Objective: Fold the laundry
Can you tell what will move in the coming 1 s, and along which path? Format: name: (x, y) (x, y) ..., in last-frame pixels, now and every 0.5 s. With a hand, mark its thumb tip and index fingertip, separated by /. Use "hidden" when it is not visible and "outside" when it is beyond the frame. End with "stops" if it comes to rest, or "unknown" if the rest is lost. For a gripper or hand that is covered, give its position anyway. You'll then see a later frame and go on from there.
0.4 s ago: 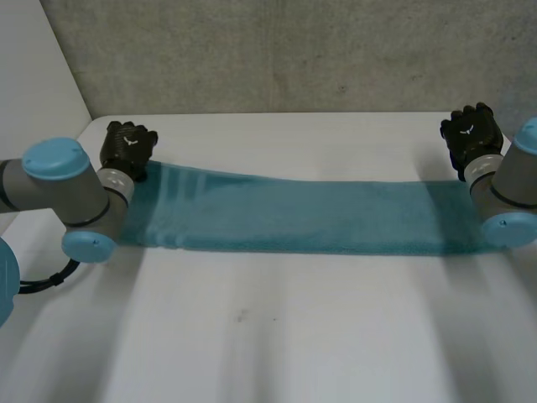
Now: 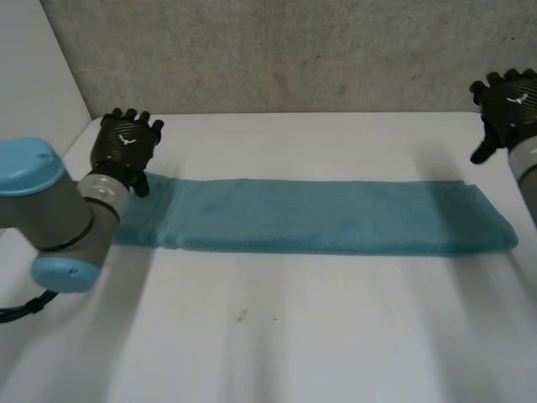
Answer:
left hand: (143, 193)/(159, 123) (152, 222)/(153, 142) (153, 225)/(154, 146)
right hand: (475, 160)/(473, 87) (496, 247)/(486, 200) (491, 243)/(487, 227)

